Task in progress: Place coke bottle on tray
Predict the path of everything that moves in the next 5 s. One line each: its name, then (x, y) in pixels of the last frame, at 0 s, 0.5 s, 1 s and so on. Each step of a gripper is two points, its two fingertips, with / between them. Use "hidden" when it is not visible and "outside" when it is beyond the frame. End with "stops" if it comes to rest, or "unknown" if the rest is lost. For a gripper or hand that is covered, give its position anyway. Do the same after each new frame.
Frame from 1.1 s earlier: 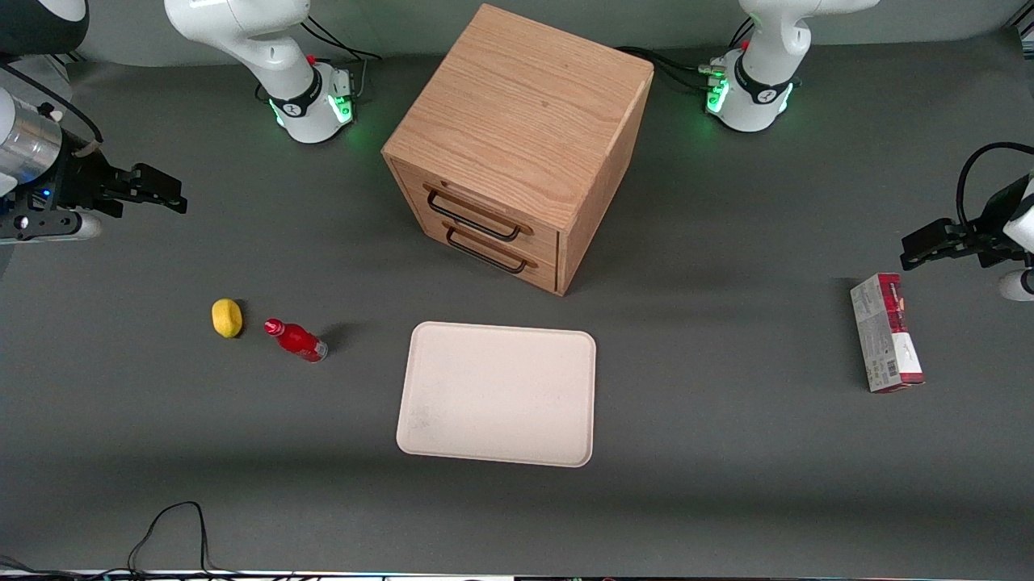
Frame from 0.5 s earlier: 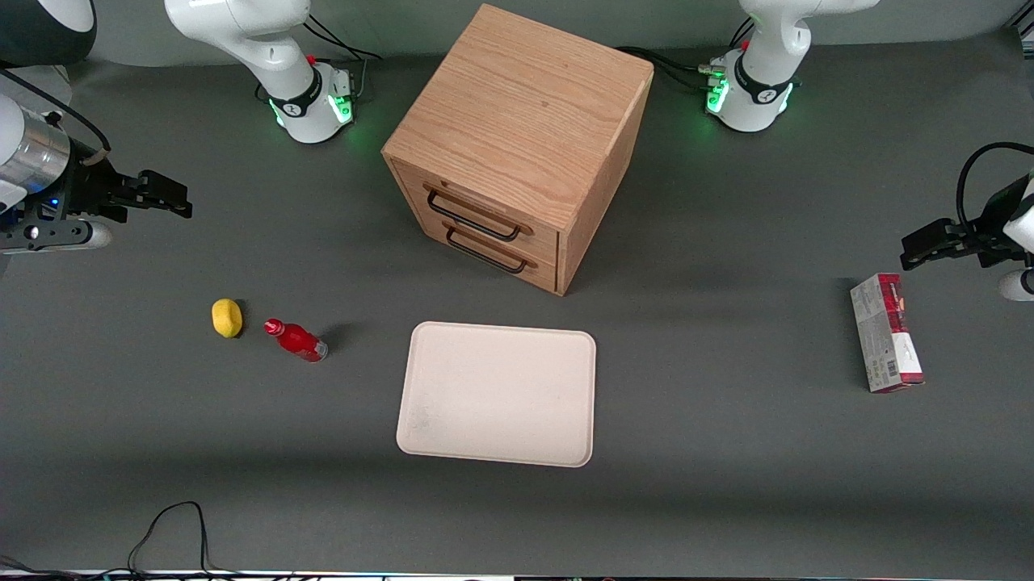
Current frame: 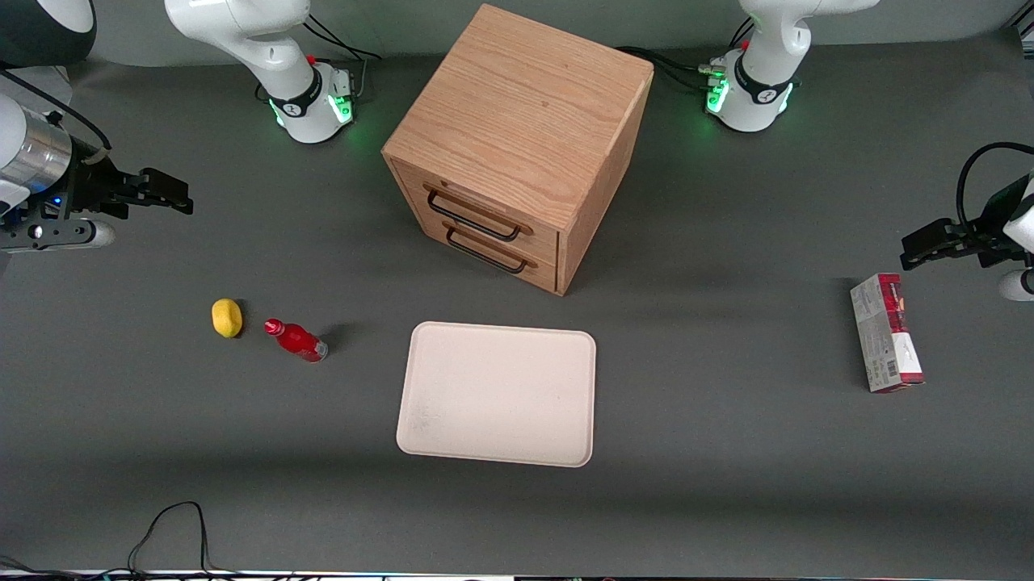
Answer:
red coke bottle: (296, 339) (296, 339) (296, 339) (296, 339) (296, 339) (296, 339) (296, 339) (283, 331) (200, 274) (256, 310) (325, 361)
gripper: (130, 213)/(190, 209) (131, 212)/(190, 208) (156, 242)/(213, 238) (216, 301)/(266, 297) (243, 327)/(291, 323) (253, 329)/(299, 324) (272, 328)/(288, 328) (254, 318)/(270, 317) (155, 252)/(175, 252) (202, 282)/(221, 283) (349, 366)/(365, 373)

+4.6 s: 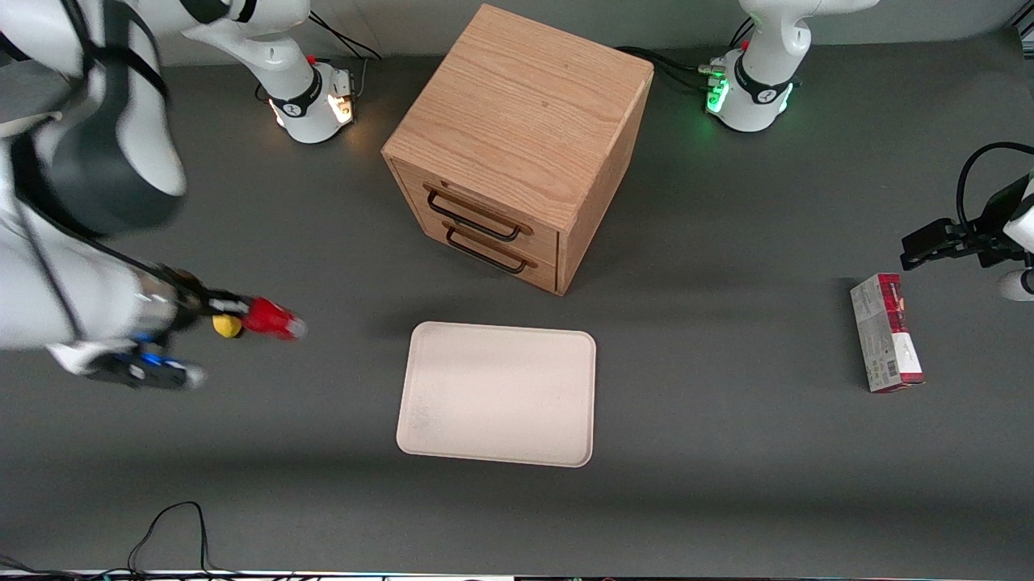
red coke bottle: (268, 318) (336, 370) (395, 413) (408, 409) (417, 407) stops
gripper: (236, 304)/(255, 306) (356, 371)/(371, 379) (378, 392)/(391, 403) (402, 390)/(414, 400) (405, 391)/(417, 401) (395, 380)/(430, 409) (393, 380)/(430, 411) (377, 389)/(425, 404) (372, 390)/(423, 400) (333, 342)/(390, 344) (244, 273)/(306, 262)

